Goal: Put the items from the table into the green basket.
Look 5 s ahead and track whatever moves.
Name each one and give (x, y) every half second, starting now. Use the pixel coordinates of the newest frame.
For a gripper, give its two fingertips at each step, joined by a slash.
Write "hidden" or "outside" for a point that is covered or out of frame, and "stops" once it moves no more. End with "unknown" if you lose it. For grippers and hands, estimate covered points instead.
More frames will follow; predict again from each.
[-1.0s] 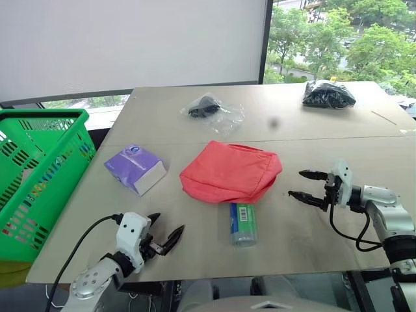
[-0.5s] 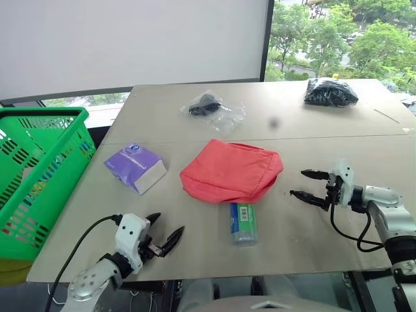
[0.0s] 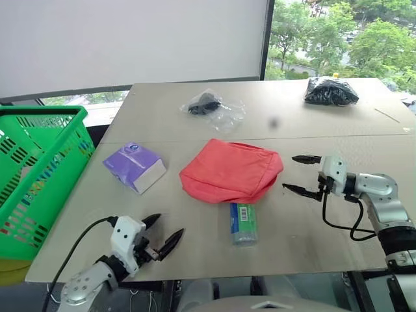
red fabric pouch: (231, 172) (229, 170) (228, 167) (258, 140) (338, 123) (338, 136) (350, 150) (355, 150) stops
purple tissue pack: (135, 168) (138, 165) (140, 164) (143, 162) (131, 169) (127, 171) (140, 163) (144, 162) (122, 130) (23, 88) hidden
left gripper: (161, 214)/(184, 228) (154, 197)/(175, 226) (162, 190)/(184, 220) (166, 173)/(190, 200) (196, 160)/(216, 188) (174, 149)/(199, 168) (132, 165)/(161, 173) (135, 167)/(156, 175) (113, 135)/(133, 142) (13, 101)/(38, 106) (16, 117)/(60, 118)
right gripper: (292, 158)/(282, 185) (267, 146)/(267, 180) (266, 168)/(270, 175) (296, 128)/(298, 135) (370, 124)/(369, 129) (326, 139)/(315, 155) (276, 132)/(271, 158) (266, 142)/(261, 170) (256, 133)/(252, 162) (237, 112)/(233, 144) (242, 107)/(232, 137)

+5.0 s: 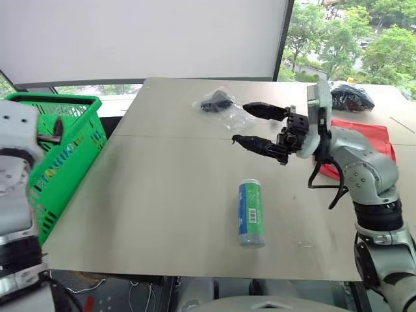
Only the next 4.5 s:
red fabric pouch: (356, 151) (342, 147) (350, 148) (349, 145) (344, 141) (341, 138) (350, 138) (362, 140) (365, 151) (358, 151)
purple tissue pack: hidden (6, 164) (11, 159) (11, 158) (4, 166) (1, 170) (1, 163) (7, 151) (13, 144) hidden
roll with green and blue label: (251, 213) (244, 212) (247, 211) (249, 209) (251, 209) (233, 202) (188, 186) (136, 170) (49, 111) (23, 130)
left gripper: (16, 117)/(60, 118) (188, 170)/(210, 188) (194, 189)/(215, 207) (206, 203)/(228, 222) (230, 203)/(255, 213) (221, 197)/(246, 204) (179, 184)/(201, 190) (129, 170)/(150, 176) (44, 114)/(70, 112) (10, 123)/(31, 113)
right gripper: (242, 107)/(232, 137) (266, 155)/(255, 183) (267, 177)/(256, 204) (284, 186)/(274, 212) (296, 185)/(287, 215) (296, 179)/(289, 210) (279, 159)/(273, 189) (257, 137)/(254, 168) (240, 125)/(237, 158) (235, 112)/(229, 147)

